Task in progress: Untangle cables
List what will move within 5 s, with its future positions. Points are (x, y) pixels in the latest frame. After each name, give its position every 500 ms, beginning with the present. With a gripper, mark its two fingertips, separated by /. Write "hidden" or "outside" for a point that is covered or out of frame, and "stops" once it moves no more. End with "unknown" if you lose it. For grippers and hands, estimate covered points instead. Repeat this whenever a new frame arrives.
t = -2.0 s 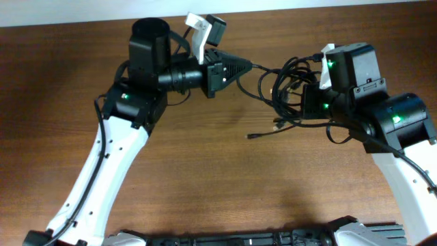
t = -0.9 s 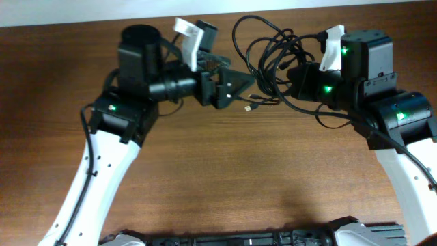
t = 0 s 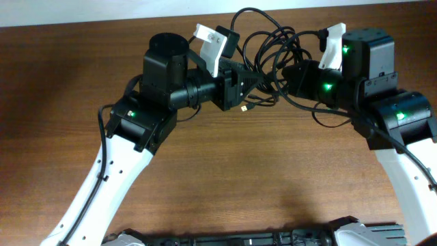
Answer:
black cable bundle: (270, 63) (268, 64) (272, 64) (275, 63) (274, 62) (273, 60) (263, 57) (261, 56) (265, 57) (266, 64) (269, 82)
robot's left gripper: (249, 70)/(261, 77) (253, 72)/(257, 74) (256, 71)/(257, 71) (262, 59)/(263, 59) (225, 35)/(226, 35) (206, 61)/(231, 53) (225, 62)/(251, 61) (242, 61)/(244, 61) (246, 57)/(246, 57) (239, 38)/(239, 38) (177, 29)/(193, 20)
robot's right gripper: (285, 72)/(285, 72) (280, 74)/(280, 74) (282, 76)/(283, 76) (284, 82)/(284, 82) (289, 89)/(289, 89) (290, 78)/(290, 78) (272, 73)/(272, 73) (272, 75)/(272, 75) (277, 81)/(277, 81) (285, 86)/(285, 86) (288, 93)/(288, 93)

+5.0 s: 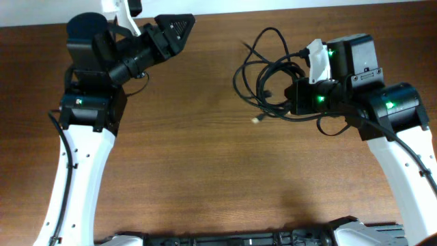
black cable bundle: (269, 82) (266, 71) (262, 60) (261, 53) (264, 51) (266, 49) (261, 52) (265, 60) (261, 64) (256, 70) (290, 79)
robot's left gripper: (177, 29)/(193, 20) (193, 62)/(214, 50) (226, 63)/(251, 59) (231, 59)/(252, 57) (232, 57)/(251, 55) (227, 49)/(243, 47) (231, 47)/(237, 46) (236, 49)/(236, 49) (222, 42)/(222, 42) (199, 41)/(199, 41) (149, 34)/(152, 12)
robot's right gripper: (288, 93)/(288, 93) (282, 69)/(283, 69) (275, 67)/(276, 67) (272, 66)/(272, 66) (282, 60)/(282, 60) (279, 62)/(279, 62) (274, 65)/(274, 65) (284, 74)/(284, 74) (285, 78)/(285, 78) (283, 78)/(283, 78) (303, 78)/(304, 78)

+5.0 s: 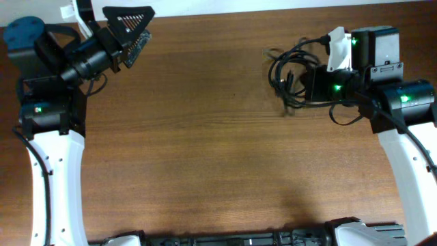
black cable bundle: (290, 79) (278, 64) (267, 50) (258, 46) (257, 48) (260, 51) (260, 50) (258, 57) (254, 69) stops
robot's left gripper: (149, 34)/(152, 12) (180, 53)/(192, 40) (215, 63)/(238, 80) (237, 67)/(262, 98) (251, 81)/(251, 81) (241, 98)/(241, 98) (206, 88)/(207, 89) (175, 74)/(215, 87) (218, 84)/(246, 113) (228, 71)/(256, 102) (230, 76)/(260, 92)
robot's right gripper: (303, 78)/(304, 78) (295, 56)/(295, 56) (286, 47)/(286, 47) (273, 49)/(273, 49) (271, 50)/(271, 50) (279, 51)/(279, 51) (280, 50)/(280, 50) (277, 57)/(277, 57) (268, 63)/(269, 63) (265, 67)/(265, 67) (272, 56)/(272, 56)

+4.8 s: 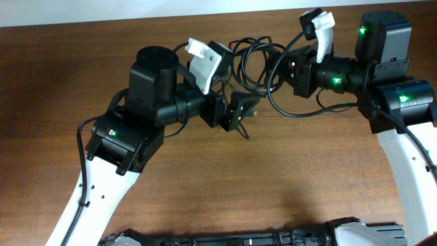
black cable bundle: (253, 72) (254, 67) (253, 69) (252, 74) (246, 77) (240, 81) (245, 87) (252, 93) (256, 100) (262, 105) (270, 105)
robot's left gripper: (228, 75)/(258, 97) (240, 77)/(267, 94) (236, 67)/(266, 81) (255, 63)/(255, 63) (252, 68)/(252, 68) (240, 77)/(240, 78) (241, 85)/(241, 86) (251, 95)/(251, 96) (249, 90)/(249, 91) (256, 98)/(256, 99) (267, 100)/(267, 100)
robot's right gripper: (269, 61)/(269, 61) (271, 55)/(271, 55) (266, 59)/(266, 59) (264, 63)/(266, 62) (257, 70)/(274, 59) (265, 69)/(289, 60) (264, 69)/(287, 62) (258, 76)/(281, 68) (260, 82)/(282, 81) (259, 81)/(275, 85) (263, 82)/(268, 84)

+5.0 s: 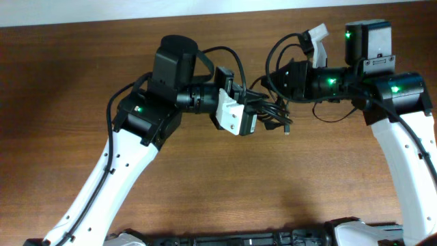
black cable bundle: (270, 105) (268, 101) (280, 96) (280, 88) (280, 81) (280, 75) (280, 71) (279, 68) (277, 79) (254, 81) (243, 77)
robot's left gripper: (267, 100)/(267, 100) (265, 99)/(265, 100) (252, 114)/(249, 126) (247, 100)/(241, 148) (220, 61)/(251, 95) (248, 82)/(274, 109) (237, 88)/(265, 73) (248, 97)/(276, 82) (232, 116)/(261, 112) (176, 115)/(209, 113) (131, 99)/(168, 103)
robot's right gripper: (263, 82)/(268, 84) (268, 82)/(268, 82) (292, 72)/(292, 72) (297, 67)/(297, 67) (285, 62)/(285, 62) (283, 60)/(283, 59) (280, 54)/(280, 54) (281, 46)/(281, 46) (281, 39)/(281, 39) (277, 43)/(277, 42) (277, 43)/(277, 42)

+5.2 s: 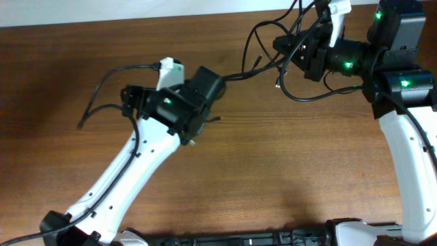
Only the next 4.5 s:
black cable bundle: (240, 74) (218, 74) (213, 99) (232, 107) (232, 107) (232, 107) (227, 107) (222, 107) stops
robot's left gripper: (121, 95)/(157, 99) (107, 86)/(144, 90) (167, 81)/(180, 90) (187, 76)/(193, 82) (150, 68)/(183, 75) (127, 70)/(163, 71) (129, 78)/(164, 79) stops
robot's right gripper: (276, 43)/(276, 43) (276, 43)/(276, 42) (278, 43)/(286, 37) (278, 52)/(287, 46) (275, 62)/(286, 58) (223, 88)/(233, 84) (201, 108)/(211, 102) (194, 114)/(204, 107) (198, 119)/(202, 115) (206, 114)/(206, 114)

